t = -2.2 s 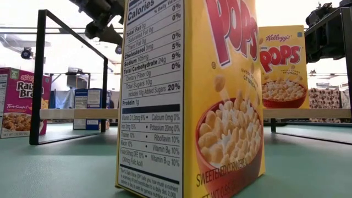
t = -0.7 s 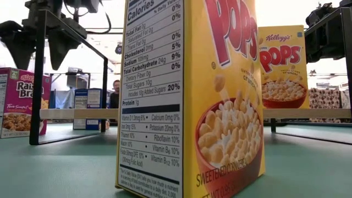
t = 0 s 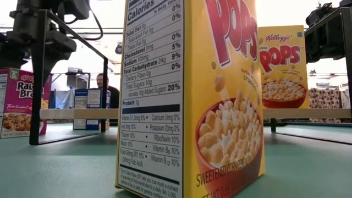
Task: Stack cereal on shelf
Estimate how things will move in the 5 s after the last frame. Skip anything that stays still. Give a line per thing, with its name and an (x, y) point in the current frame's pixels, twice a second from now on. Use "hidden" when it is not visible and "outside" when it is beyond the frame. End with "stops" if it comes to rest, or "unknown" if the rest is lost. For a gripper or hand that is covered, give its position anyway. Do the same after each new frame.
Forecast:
purple Raisin Bran box: (23, 103) (23, 102) (48, 90) (95, 54) (123, 42) hidden hidden hidden hidden hidden hidden

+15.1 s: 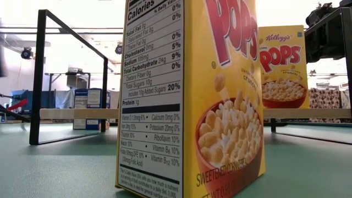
purple Raisin Bran box: hidden hidden (87, 36) (96, 50) (99, 60) (103, 61) (102, 63) stops
blue Frosted Flakes box: hidden hidden (87, 36) (96, 50) (99, 60) (103, 61) (102, 63) stops

